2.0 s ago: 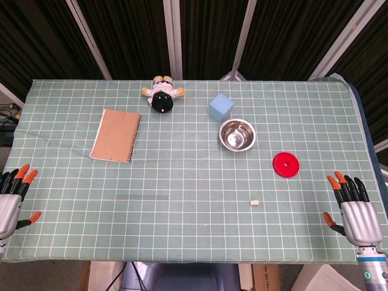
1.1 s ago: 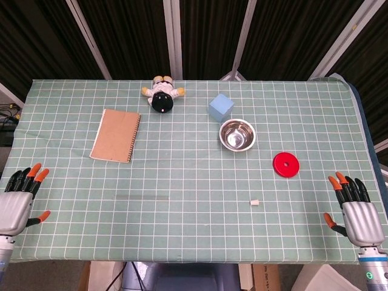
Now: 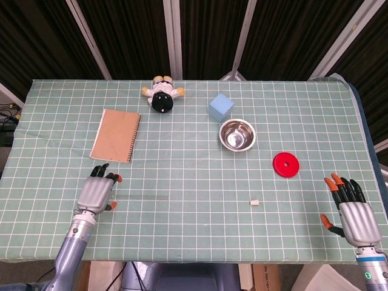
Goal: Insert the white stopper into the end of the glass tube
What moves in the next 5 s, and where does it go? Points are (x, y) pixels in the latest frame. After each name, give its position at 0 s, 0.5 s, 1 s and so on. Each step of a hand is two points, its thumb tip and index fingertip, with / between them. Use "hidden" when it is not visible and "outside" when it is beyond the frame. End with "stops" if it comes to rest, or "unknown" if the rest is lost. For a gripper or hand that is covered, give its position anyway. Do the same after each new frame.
clear glass tube: (142, 197) (142, 197) (142, 197) (142, 197) (142, 197) (142, 191) (132, 187) (120, 179) (118, 177) (122, 173) (121, 171)
left robot hand: (115, 202)/(121, 180) (131, 201)/(135, 185) (134, 202)/(137, 189) (135, 202)/(138, 192) (136, 201)/(139, 193) (138, 196)/(140, 188) (135, 189)/(138, 181) (114, 183)/(116, 176) (113, 181)/(114, 173) (116, 178)/(117, 169) (115, 175)/(116, 167)
right robot hand: (321, 215)/(325, 178) (321, 215)/(324, 178) (320, 215)/(324, 178) (320, 215)/(325, 178) (321, 216)/(325, 178) (321, 216)/(325, 178) (321, 216)/(325, 178) (318, 216)/(321, 179) (302, 216)/(302, 182) (270, 218)/(264, 198) (258, 212)/(253, 197)

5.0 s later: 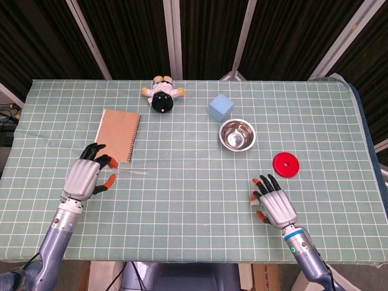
clear glass tube: (121, 170) (121, 169) (119, 167) (116, 166) (116, 166) (125, 168) (145, 168) (168, 165) (178, 166) (180, 164) (184, 168)
white stopper: (255, 202) (255, 202) (255, 202) (255, 202) (255, 203) (254, 193) (250, 174) (237, 159) (233, 155) hidden (221, 156)
left robot hand: (115, 175)/(116, 167) (115, 173)/(117, 165) (113, 172)/(115, 164) (112, 172)/(114, 164) (110, 171)/(112, 163) (119, 172)/(121, 164) (140, 172)/(141, 164) (162, 171)/(164, 163) (173, 172)/(174, 164) (175, 170)/(175, 163) (179, 174)/(180, 166)
right robot hand: (258, 212)/(253, 197) (257, 208)/(252, 198) (258, 206)/(255, 198) (257, 206)/(254, 198) (258, 207)/(256, 199) (258, 196)/(256, 188) (253, 177)/(251, 169) (242, 163)/(238, 155) (236, 159)/(232, 150) (229, 157)/(223, 148) (224, 159)/(219, 150)

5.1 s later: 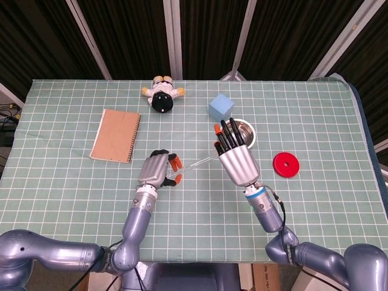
clear glass tube: (185, 169) (187, 170) (187, 169) (186, 169) (186, 168) (188, 168) (189, 169) (190, 169) (187, 165) (176, 170) (162, 179)
white stopper: (221, 156) (220, 156) (220, 156) (219, 156) (218, 156) (217, 157) hidden hidden hidden (204, 164) (189, 178)
left robot hand: (180, 175)/(181, 167) (183, 175)/(183, 168) (182, 175)/(182, 168) (182, 175)/(182, 168) (182, 174)/(182, 167) (184, 174)/(184, 167) (185, 174)/(185, 167) (186, 174)/(186, 167) (184, 172)/(184, 164) (171, 175)/(172, 168) (155, 183)/(158, 177)
right robot hand: (224, 160)/(218, 150) (223, 161)/(218, 151) (223, 160)/(218, 151) (222, 160)/(217, 151) (221, 160)/(216, 151) (220, 161)/(215, 152) (219, 162)/(213, 153) (218, 162)/(211, 153) (222, 161)/(205, 136) (232, 160)/(217, 133) (236, 159)/(222, 130)

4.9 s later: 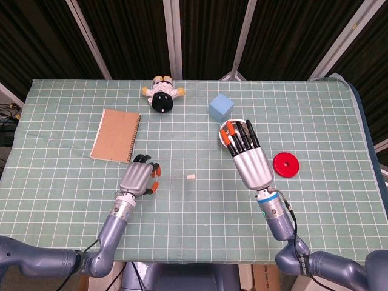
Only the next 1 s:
clear glass tube: (163, 178) (155, 182) (152, 186)
white stopper: (191, 177) (182, 184) (179, 193)
left robot hand: (157, 182)/(159, 176) (149, 187)/(152, 180) (144, 186)/(149, 170)
right robot hand: (236, 159)/(221, 130) (239, 161)/(224, 131) (244, 164)/(230, 134)

